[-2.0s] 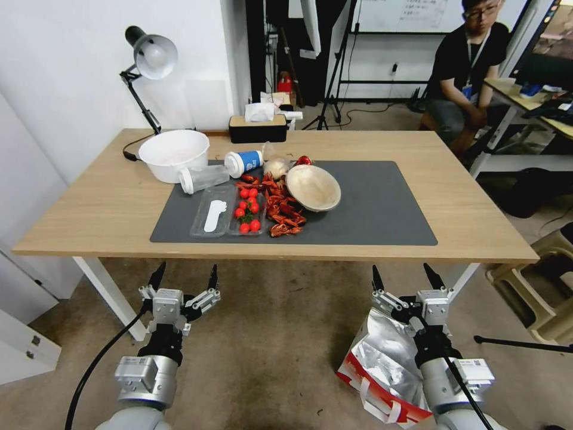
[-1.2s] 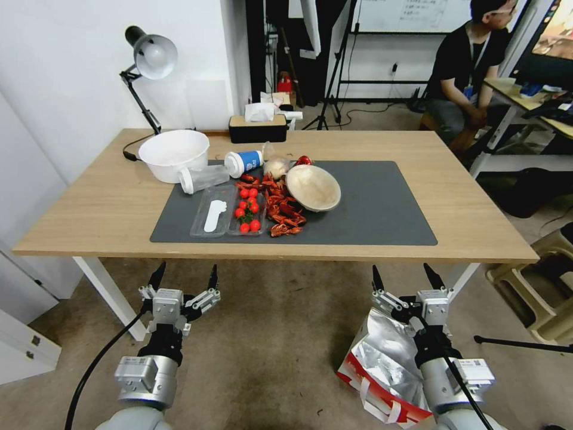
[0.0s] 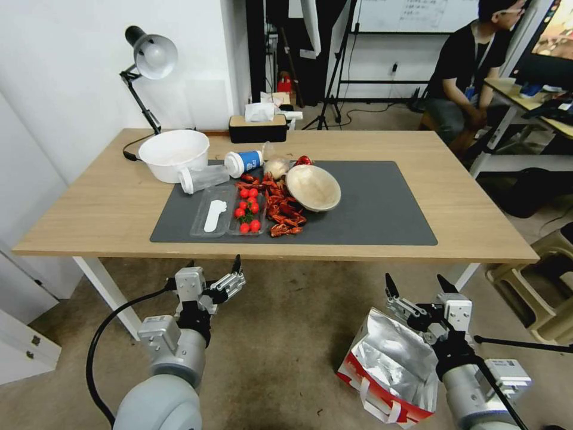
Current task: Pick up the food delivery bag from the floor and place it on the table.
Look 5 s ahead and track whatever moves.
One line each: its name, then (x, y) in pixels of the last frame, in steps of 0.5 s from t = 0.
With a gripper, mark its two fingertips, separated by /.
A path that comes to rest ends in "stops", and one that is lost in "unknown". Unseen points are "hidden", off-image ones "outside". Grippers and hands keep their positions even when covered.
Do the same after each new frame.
red and white delivery bag: (389, 367) (389, 367) (389, 367) (391, 365) (393, 363) (395, 361) (396, 360) (398, 358) (400, 356) (402, 354) (405, 352)
robot's left gripper: (196, 261)/(240, 255) (195, 264)/(239, 258) (191, 265)/(235, 258) (191, 266)/(236, 258) (190, 265)/(235, 259) (190, 266)/(235, 260) (192, 266)/(237, 261) (191, 267)/(236, 262) (189, 268)/(234, 262) (185, 268)/(231, 263) (184, 269)/(230, 263)

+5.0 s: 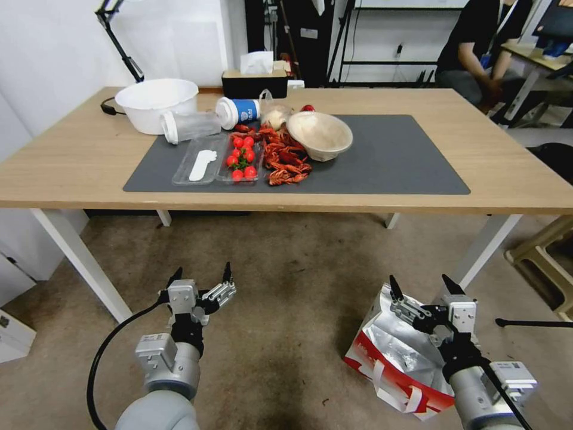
red and white delivery bag: (405, 352) (407, 350) (411, 348) (415, 345) (418, 342) (421, 340) (425, 337) (428, 334) (431, 331) (434, 329) (435, 328)

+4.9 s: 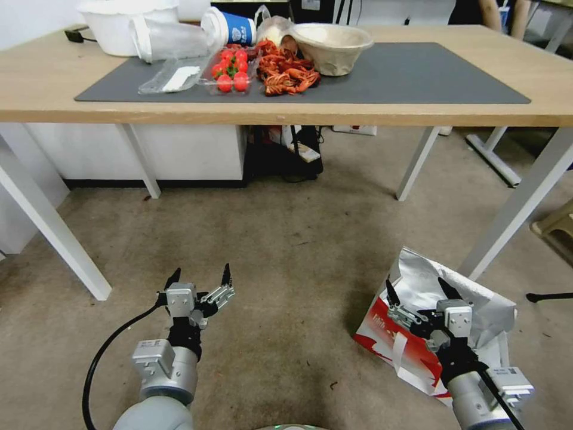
red and white delivery bag: (435, 328) (435, 328) (435, 328) (435, 328) (435, 328) (435, 328) (435, 330) (434, 331) (430, 328) (424, 341) (405, 345)
robot's left gripper: (183, 269)/(229, 265) (182, 266)/(229, 262) (181, 268)/(227, 264) (178, 272)/(225, 267) stops
robot's right gripper: (439, 279)/(389, 282) (440, 277)/(390, 280) (438, 261)/(396, 270) (438, 236)/(407, 256) (433, 239)/(414, 267) (422, 247)/(406, 274) (409, 264)/(402, 277) (405, 271)/(405, 271) (401, 267)/(401, 267) (388, 272)/(388, 272) (369, 275)/(369, 275)

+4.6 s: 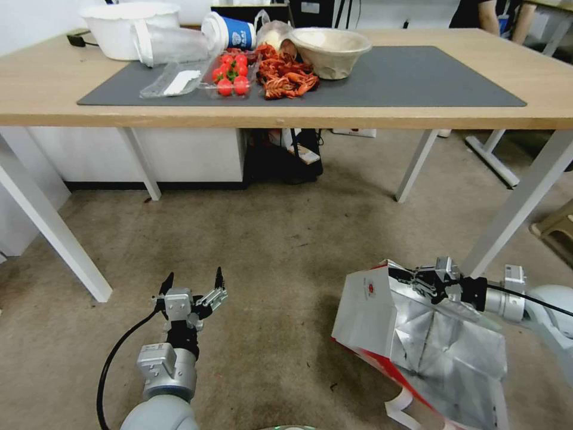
red and white delivery bag: (423, 345) (400, 345) (378, 344) (372, 340) stops
robot's right gripper: (385, 274)/(385, 274) (366, 275)/(366, 275) (369, 266)/(369, 266) (387, 255)/(387, 255) (391, 254)/(391, 254) (393, 252)/(393, 253) (393, 253)/(393, 253) stops

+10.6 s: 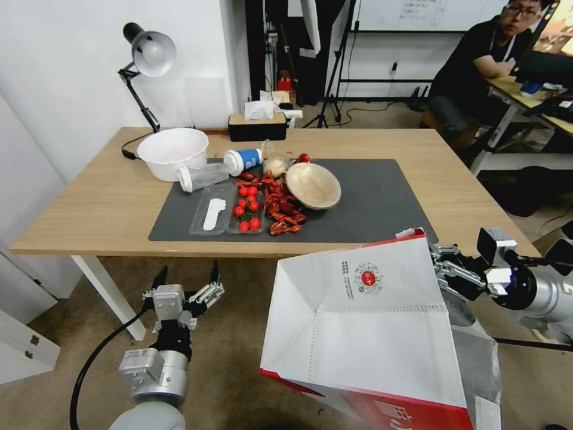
red and white delivery bag: (377, 338) (382, 318) (405, 240) (439, 170) (443, 163) (441, 168) (447, 171) (448, 165) (442, 161) (429, 156) (419, 158)
robot's right gripper: (395, 253)/(395, 253) (405, 232)/(405, 233) (457, 116)/(457, 116) (513, 67)/(513, 67) (505, 94)/(505, 94) (504, 99)/(504, 99) (519, 95)/(519, 95) (518, 102)/(518, 102) (515, 107)/(506, 97) (519, 112)/(499, 91) (512, 122)/(489, 101)

